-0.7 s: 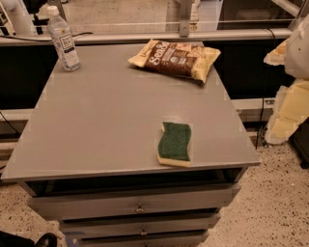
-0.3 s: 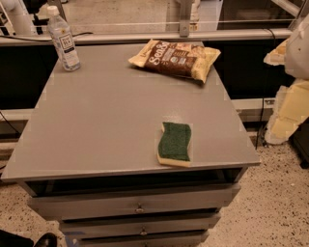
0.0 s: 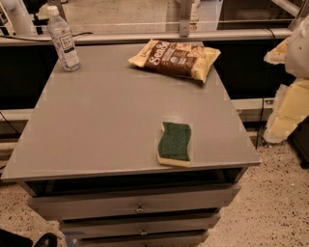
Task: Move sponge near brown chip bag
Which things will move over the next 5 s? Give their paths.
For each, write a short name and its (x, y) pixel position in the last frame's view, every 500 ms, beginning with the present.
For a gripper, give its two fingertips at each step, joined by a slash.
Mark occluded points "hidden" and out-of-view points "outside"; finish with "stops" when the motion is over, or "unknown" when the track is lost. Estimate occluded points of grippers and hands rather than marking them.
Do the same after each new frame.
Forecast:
green and yellow sponge: (174, 144) (174, 144) (174, 144) (174, 144) (174, 144) (173, 146) (174, 142) (179, 133) (187, 120) (190, 110) (198, 92)
robot gripper with yellow fingers: (269, 138)/(265, 59) (258, 141)/(257, 65) (232, 148)/(237, 78) (198, 158)/(211, 95) (165, 168)/(185, 111) (160, 163)/(175, 119) (160, 158)/(173, 118) (165, 149)/(177, 110) (173, 136)/(185, 95) (177, 126)/(188, 87) (185, 106)/(197, 70)

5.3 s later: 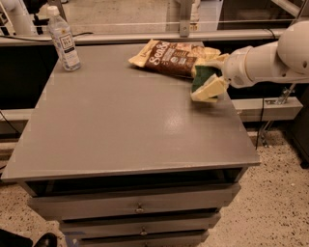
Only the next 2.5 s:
green and yellow sponge: (206, 84) (205, 82) (201, 82) (199, 80) stops
robot gripper with yellow fingers: (193, 97)/(204, 64) (193, 94)/(204, 62) (190, 94)/(201, 63) (186, 92)/(201, 60) (186, 101)/(210, 56) (195, 102)/(221, 55)

